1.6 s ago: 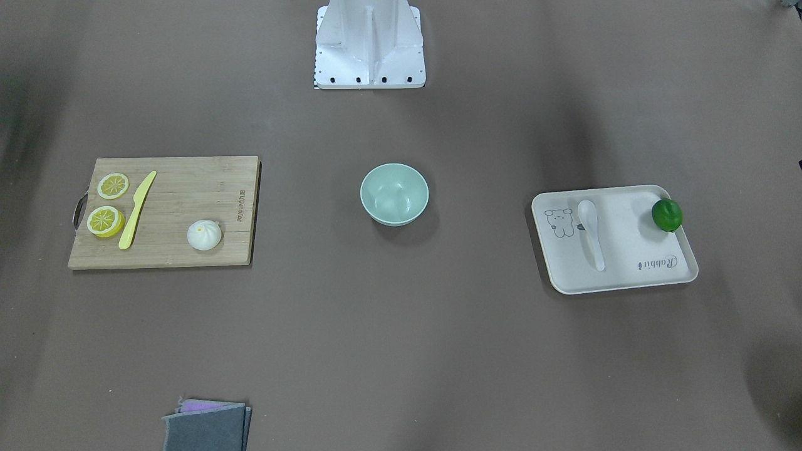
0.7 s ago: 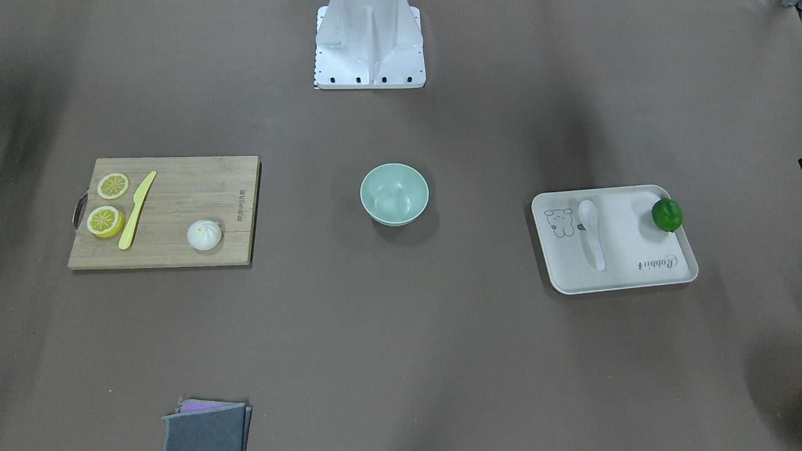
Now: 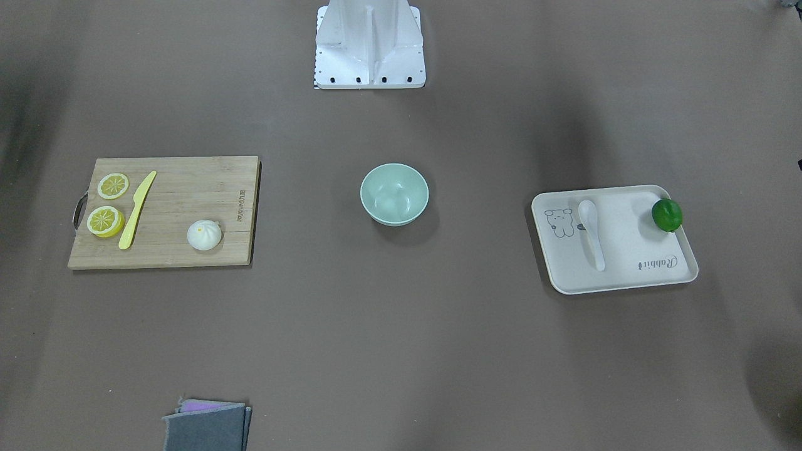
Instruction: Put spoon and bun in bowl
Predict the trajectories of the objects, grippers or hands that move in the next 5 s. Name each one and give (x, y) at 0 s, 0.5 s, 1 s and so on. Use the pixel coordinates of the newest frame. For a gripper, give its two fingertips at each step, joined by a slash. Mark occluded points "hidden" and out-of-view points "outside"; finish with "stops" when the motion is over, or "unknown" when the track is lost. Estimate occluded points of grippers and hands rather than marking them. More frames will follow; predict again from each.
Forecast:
white ceramic spoon: (591, 232) (591, 232) (591, 232) (591, 232) (591, 232) (591, 232) (591, 232) (533, 222) (459, 210) (411, 206) (396, 208)
robot's left gripper: outside outside/(801, 167) outside/(797, 170) (782, 198)/(737, 189) (681, 223)/(639, 218) (612, 240)/(577, 237) (590, 241)/(581, 240) (565, 239)/(562, 239) (463, 219)/(460, 219) (403, 204)/(400, 203) (415, 205)/(380, 199)
robot's right gripper: outside outside outside outside (52, 196)/(8, 209) (103, 199)/(60, 215) (126, 201)/(83, 216) (129, 201)/(86, 216) (162, 202)/(120, 215) (197, 203)/(155, 214) (224, 212)/(182, 221)

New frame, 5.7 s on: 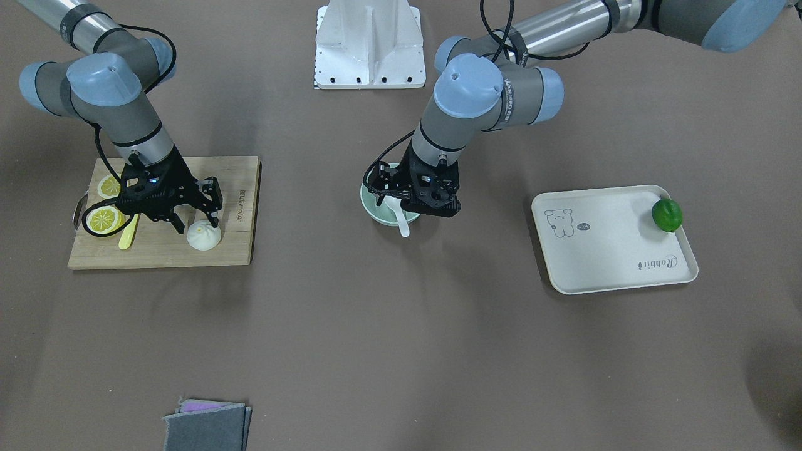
white steamed bun: (204, 234) (209, 234) (215, 234) (284, 212) (354, 189) (389, 180) (387, 185) stops
robot's left gripper: (424, 208)/(381, 201) (447, 209)/(402, 203) (547, 210)/(502, 198) (667, 211)/(621, 193) (709, 214)/(662, 197) (747, 216)/(698, 199) (759, 219)/(709, 202) outside/(789, 209) outside outside outside
robot's right gripper: (216, 225)/(184, 230) (205, 230)/(194, 232) (216, 227)/(207, 228) (288, 206)/(283, 206) (372, 167)/(367, 168) (394, 173)/(388, 174) (393, 172)/(351, 175) (220, 194)/(168, 202) (1, 196)/outside outside outside

